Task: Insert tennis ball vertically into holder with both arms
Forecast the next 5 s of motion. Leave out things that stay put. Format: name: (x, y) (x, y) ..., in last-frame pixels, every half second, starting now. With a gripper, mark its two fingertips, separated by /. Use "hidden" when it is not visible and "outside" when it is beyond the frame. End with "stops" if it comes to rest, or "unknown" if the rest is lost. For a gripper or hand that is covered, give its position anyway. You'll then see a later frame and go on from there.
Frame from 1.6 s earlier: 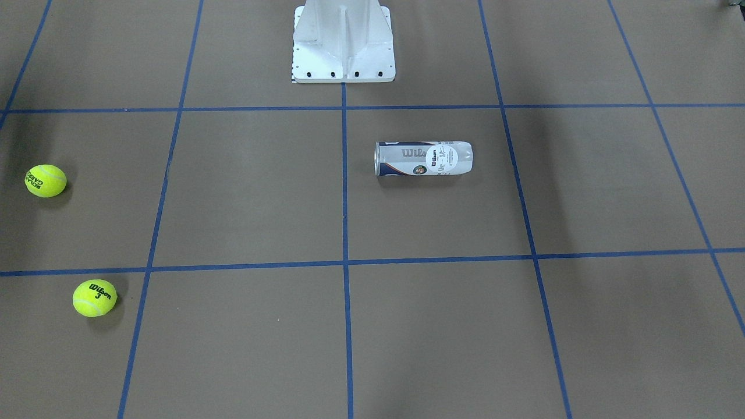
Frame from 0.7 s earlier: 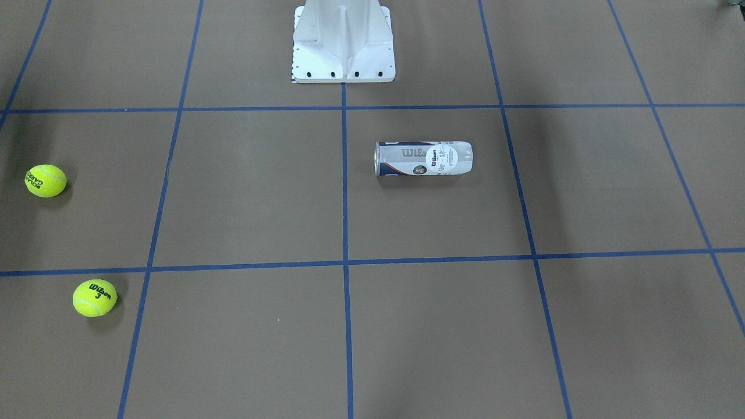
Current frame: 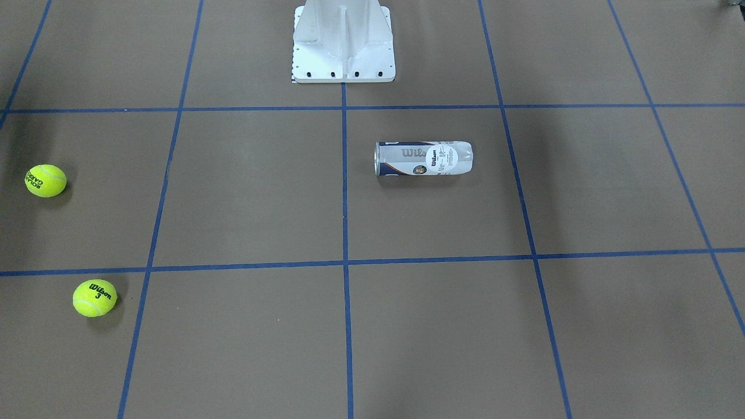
robot's left gripper: outside outside (739, 244)/(684, 211) (599, 247)/(558, 204) (483, 212)/(460, 172) (421, 184)/(409, 149) (389, 173)/(384, 142) (383, 180)/(379, 150) (379, 180)/(376, 150) (378, 169)/(376, 139) (387, 168)/(381, 137)

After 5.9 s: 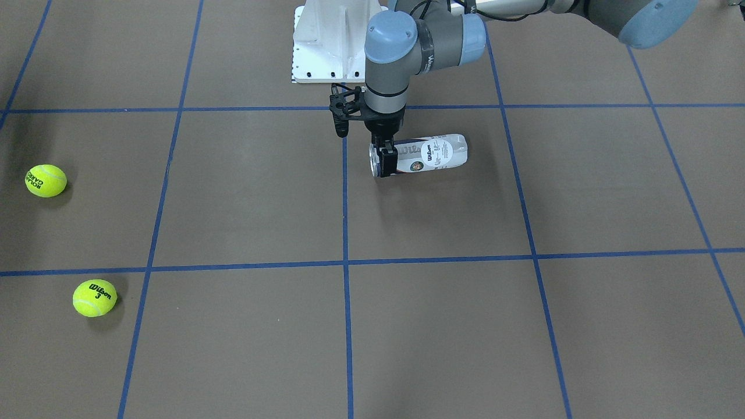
clear Wilson tennis ball can: (419, 155) (419, 154) (419, 154) (418, 153) (409, 146) (401, 139) (390, 137) (372, 149) (355, 161) (350, 167) (350, 171)
robot's left gripper: (385, 176)/(377, 146) (384, 169)/(376, 138) (384, 173)/(377, 142) (382, 179)/(375, 149) (380, 175)/(374, 148) (371, 162)/(363, 133) (337, 148)/(325, 115) (315, 148)/(301, 111) (340, 171)/(320, 132) (346, 176)/(326, 137) (349, 179)/(329, 143)

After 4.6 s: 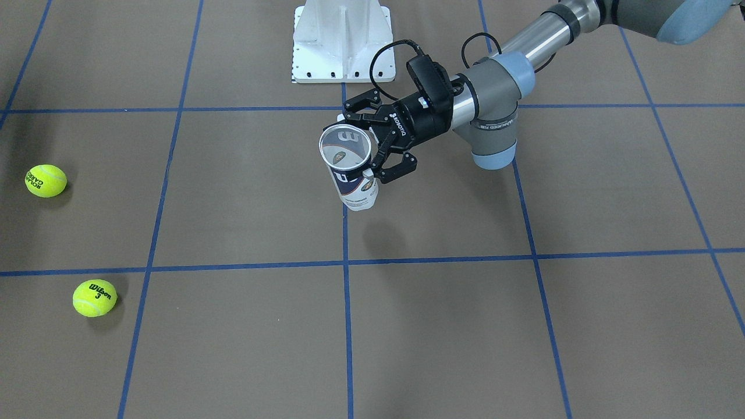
yellow Roland Garros tennis ball: (45, 180) (45, 180) (45, 180) (45, 180) (45, 180) (45, 180) (45, 180) (45, 180) (45, 180) (47, 180) (62, 178)
robot's right gripper: outside outside outside outside outside outside outside (43, 174)/outside (60, 180)/(15, 180) (68, 182)/(27, 182) (73, 182)/(42, 183)

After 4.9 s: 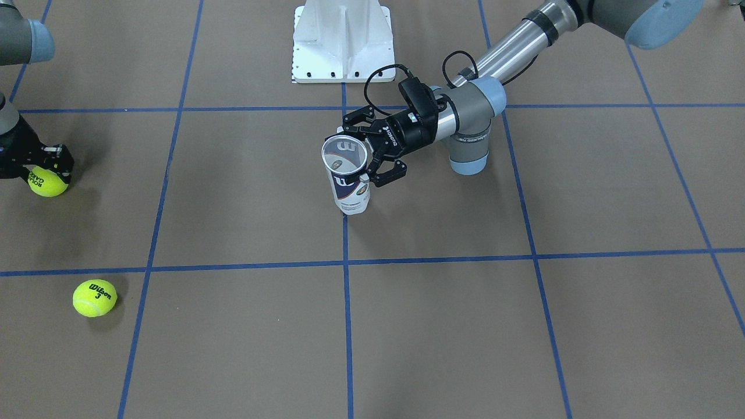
yellow Roland Garros tennis ball: (48, 179) (104, 175) (160, 170) (218, 165) (279, 154) (341, 144) (346, 149) stops
robot's right gripper: (71, 182)/(39, 183) (74, 185)/(43, 187) (122, 185)/(87, 186) (251, 171)/(214, 168) (354, 157)/(314, 151) (376, 152)/(337, 147) (369, 152)/(330, 145) (374, 141)/(321, 132) (365, 140)/(312, 131) (274, 187)/(214, 184) (142, 264)/(73, 272)

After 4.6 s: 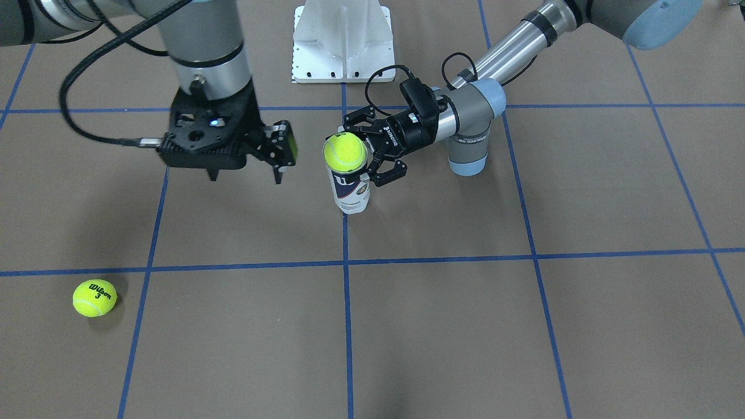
yellow Wilson tennis ball: (95, 298) (95, 298) (95, 298) (96, 298) (98, 297) (99, 296) (128, 267) (178, 214) (219, 174) (258, 137) (293, 112)
robot's right gripper: (249, 198)/(187, 196) (126, 285)/(58, 295) (78, 324)/(16, 340) (102, 300)/(49, 314) (118, 287)/(69, 300) (115, 290)/(81, 299) (139, 275)/(105, 283) (195, 213)/(158, 218) (260, 156)/(223, 159) (293, 121)/(254, 125) (320, 108)/(282, 112)

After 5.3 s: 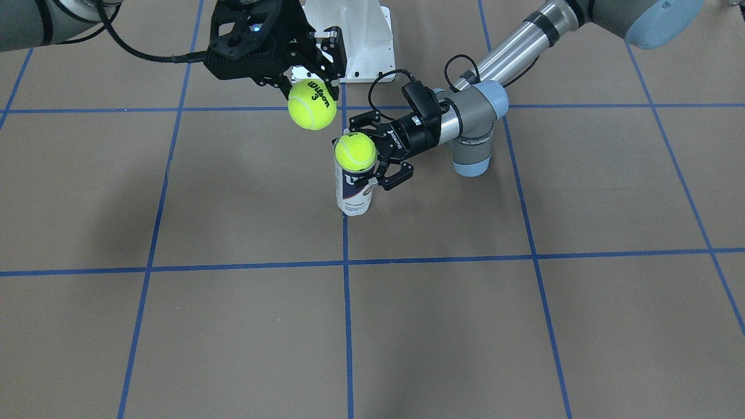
yellow Roland Garros tennis ball: (355, 152) (355, 152) (355, 153) (355, 157) (354, 164) (352, 170) (352, 173) (352, 173) (352, 178) (352, 186) (352, 192)
yellow Wilson tennis ball: (312, 104) (336, 118) (354, 131) (354, 140) (353, 145) (352, 150) (352, 152) (352, 151) (353, 155) (353, 164) (353, 171)
robot's right gripper: (341, 102)/(303, 105) (370, 112)/(332, 113) (376, 133)/(339, 132) (376, 141)/(341, 138) (378, 138)/(343, 136) (385, 134)/(334, 132) (386, 126)/(336, 126) (363, 134)/(348, 135) (353, 151)/(353, 151) (352, 156)/(352, 156) (350, 141)/(320, 142)

